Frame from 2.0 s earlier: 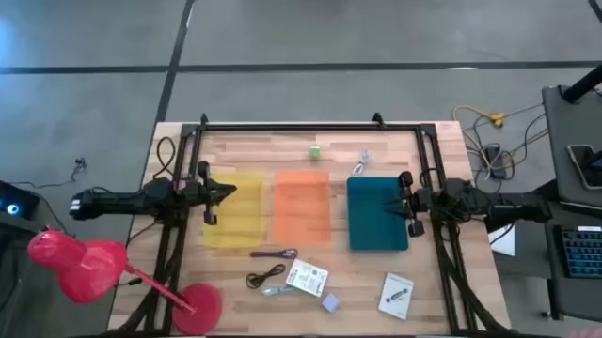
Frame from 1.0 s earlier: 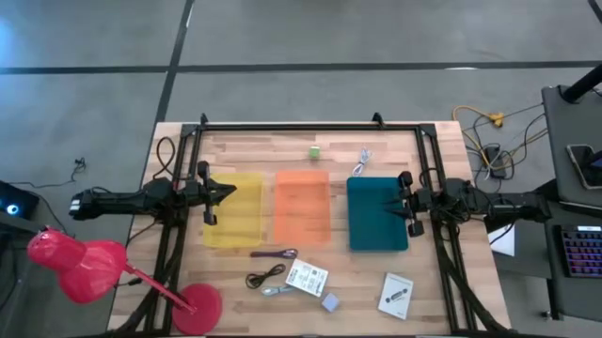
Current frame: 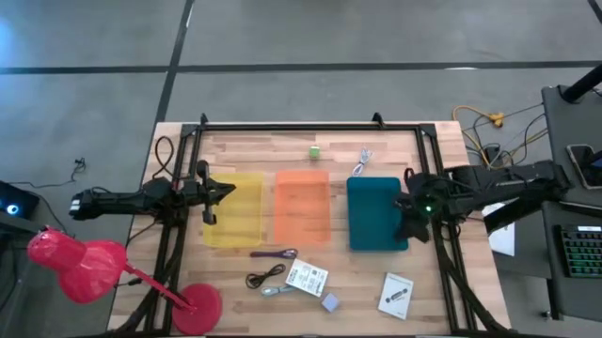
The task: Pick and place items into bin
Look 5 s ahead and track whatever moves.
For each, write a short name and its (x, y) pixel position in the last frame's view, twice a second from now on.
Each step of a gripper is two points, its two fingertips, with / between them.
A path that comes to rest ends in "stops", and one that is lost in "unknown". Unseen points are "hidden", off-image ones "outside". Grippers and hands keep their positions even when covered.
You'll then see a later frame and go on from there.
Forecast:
green cube: (315, 152) (315, 152) (315, 152) (315, 152) (317, 150) (320, 148) hidden hidden (315, 220) stops
robot's left gripper: (236, 187)/(236, 187) (200, 165)/(200, 165) (231, 179)/(231, 179) (230, 177)/(230, 177) (230, 177)/(230, 177) (230, 177)/(230, 177) (230, 177)/(230, 177) (231, 178)/(231, 178) (233, 183)/(234, 184) stops
robot's right gripper: (394, 241)/(394, 239) (349, 161)/(352, 160) (315, 151)/(328, 150) (306, 152)/(321, 151) (313, 150)/(324, 151) (312, 154)/(322, 155) (313, 156)/(319, 155) (299, 188)/(306, 184) (303, 217)/(312, 202) (324, 260)/(323, 238) (328, 264)/(341, 246)

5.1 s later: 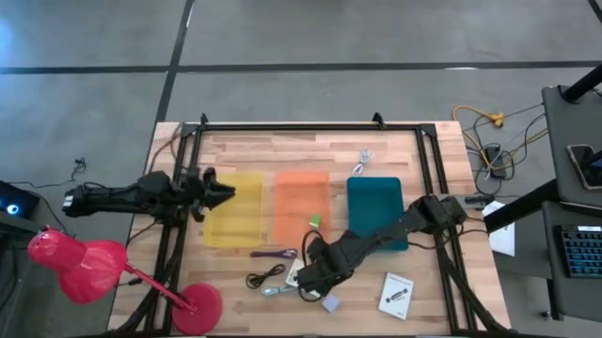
white product box: (307, 277) (307, 277) (307, 277) (307, 277) (306, 276) (305, 275) (303, 269) (306, 266) (313, 270) hidden (370, 224)
robot's left gripper: (238, 191)/(237, 195) (258, 226)/(257, 231) (271, 254)/(269, 259) (278, 262)/(276, 267) (279, 268)/(276, 273) (279, 268)/(277, 274) (279, 270)/(276, 276) (278, 271)/(275, 277) (278, 271)/(275, 277) (275, 269)/(274, 275) (277, 266)/(276, 272)
robot's right gripper: (328, 273)/(341, 255) (332, 306)/(332, 283) (314, 306)/(319, 284) (305, 311)/(310, 289) (306, 295)/(309, 274) (309, 291)/(310, 273) (309, 283)/(310, 274) (306, 273)/(307, 271) (329, 270)/(330, 269) (377, 225)/(378, 225) (374, 219)/(383, 221)

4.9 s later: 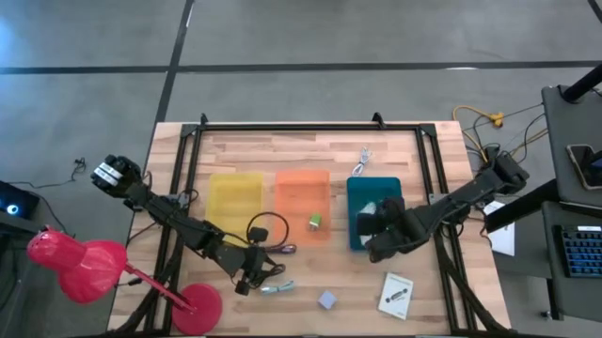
robot's left gripper: (277, 266)/(276, 272) (278, 269)/(277, 275) (289, 270)/(287, 275) (283, 280)/(281, 285) (264, 257)/(263, 262) (260, 255)/(260, 261) (260, 255)/(260, 261) (259, 255)/(259, 260) (256, 253)/(256, 259) (245, 251)/(244, 257) (244, 248)/(244, 253)
robot's right gripper: (373, 222)/(379, 222) (382, 234)/(395, 231) (424, 310)/(425, 310) (366, 326)/(368, 322) (342, 315)/(335, 297) (335, 310)/(322, 293) (326, 301)/(321, 294) (313, 277)/(312, 275) (303, 294)/(320, 285) (301, 282)/(321, 280) (309, 277)/(324, 275)

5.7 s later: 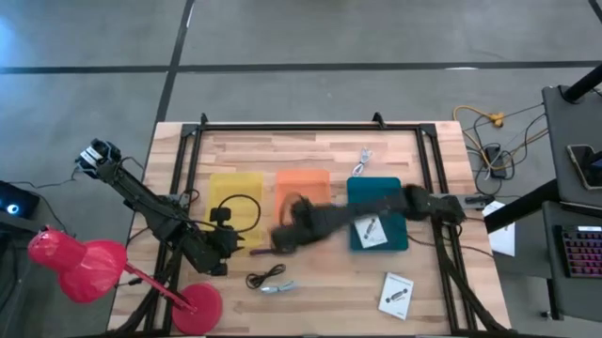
white product box: (396, 296) (396, 296) (396, 296) (396, 296) (394, 295) (343, 280) (311, 269) (310, 269) (310, 269) stops
robot's left gripper: (244, 241)/(244, 247) (244, 243)/(244, 249) (271, 276)/(269, 281) (304, 299)/(304, 299) (301, 295)/(301, 295) (293, 287)/(293, 287) (292, 285)/(292, 285) (295, 278)/(295, 278) (298, 269)/(298, 269) (294, 268)/(294, 268) (291, 267)/(291, 267)
robot's right gripper: (295, 232)/(308, 228) (317, 245)/(335, 227) (383, 319)/(404, 317) (413, 314)/(414, 313) (420, 298)/(420, 298) (362, 276)/(363, 276) (343, 287)/(343, 287) (331, 284)/(331, 283) (331, 284)/(331, 284) (333, 287)/(333, 287) (323, 286)/(331, 285)

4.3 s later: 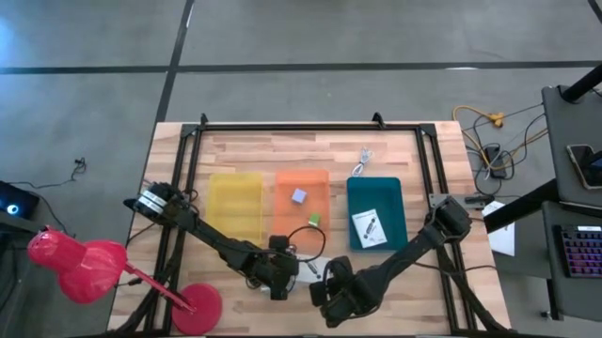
white product box: (310, 269) (307, 266) (307, 266) (306, 265) (302, 263) (298, 261) stops
robot's left gripper: (297, 270)/(297, 270) (292, 267)/(292, 267) (291, 267)/(291, 267) (291, 267)/(291, 267) (291, 268)/(291, 268) (292, 270)/(292, 270) (296, 271)/(296, 271) (285, 270)/(285, 270) (284, 263)/(284, 263) (280, 262)/(280, 262) (274, 266)/(274, 266)
robot's right gripper: (331, 285)/(331, 285) (327, 289)/(329, 288) (322, 283)/(334, 283) (312, 278)/(323, 279) (312, 268)/(320, 268) (316, 264)/(317, 264) (321, 267)/(321, 267) (323, 268)/(323, 268) (319, 266)/(319, 266) (314, 271)/(316, 270) (311, 271)/(320, 270)

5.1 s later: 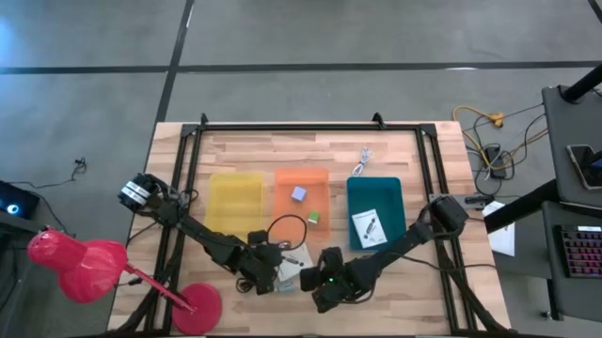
white product box: (293, 262) (291, 262) (288, 266) (287, 267) (306, 267) (331, 246) (348, 220) (381, 213) (379, 213) (369, 219) (369, 220)
robot's left gripper: (273, 266)/(273, 266) (273, 266)/(273, 266) (273, 268)/(273, 268) (277, 269)/(277, 269) (285, 270)/(285, 270) (286, 263)/(286, 263) (282, 270)/(282, 270) (281, 270)/(281, 270) (281, 270)/(281, 270) (281, 271)/(281, 271) (252, 248)/(252, 248)
robot's right gripper: (311, 273)/(320, 271) (302, 263)/(311, 263) (298, 264)/(304, 263) (302, 265)/(302, 265) (316, 273)/(316, 273) (348, 252)/(348, 252) (366, 221)/(366, 221) (398, 218)/(398, 218) (389, 217)/(390, 217) (380, 226)/(390, 225) (351, 275)/(358, 266)

